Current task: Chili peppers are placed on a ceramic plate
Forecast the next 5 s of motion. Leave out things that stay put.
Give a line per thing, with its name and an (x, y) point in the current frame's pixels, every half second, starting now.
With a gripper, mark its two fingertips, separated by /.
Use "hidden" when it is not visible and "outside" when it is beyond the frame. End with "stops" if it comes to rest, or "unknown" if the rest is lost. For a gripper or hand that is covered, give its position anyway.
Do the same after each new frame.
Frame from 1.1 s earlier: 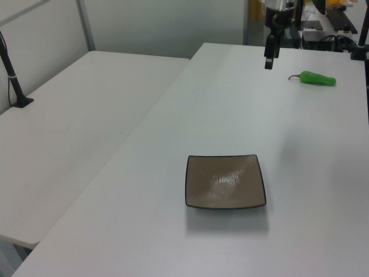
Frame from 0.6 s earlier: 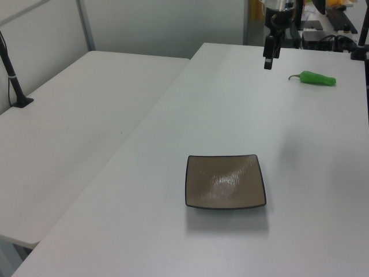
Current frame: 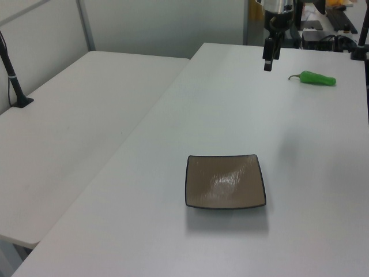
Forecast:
green chili pepper: (315, 78) (315, 78) (315, 78) (315, 78) (315, 78) (315, 78) (315, 78) (315, 78) (315, 79) (306, 78) (285, 75)
gripper: (274, 59)/(267, 70) (280, 53)/(273, 67) (285, 55)/(277, 70) (293, 60)/(286, 74) (303, 66)/(297, 77) (307, 71)/(300, 82) (320, 64)/(314, 75) (318, 71)/(312, 82) (314, 78)/(311, 85) (312, 79)/(310, 84) (289, 77)/(287, 80)

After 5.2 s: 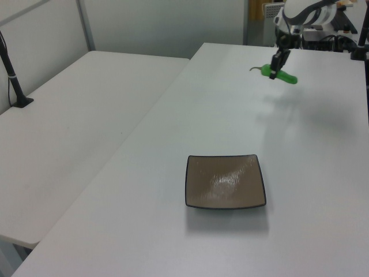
green chili pepper: (277, 74) (242, 88) (227, 115) (224, 150) (224, 177) stops
gripper: (275, 77)/(272, 79) (239, 90)/(234, 91) (222, 117)/(217, 119) (220, 157)/(215, 162) (222, 162)/(210, 175) (225, 151)/(214, 165) (260, 110)/(257, 126) (269, 73)/(263, 85) (280, 53)/(274, 63) (282, 50)/(276, 59) (284, 47)/(278, 58)

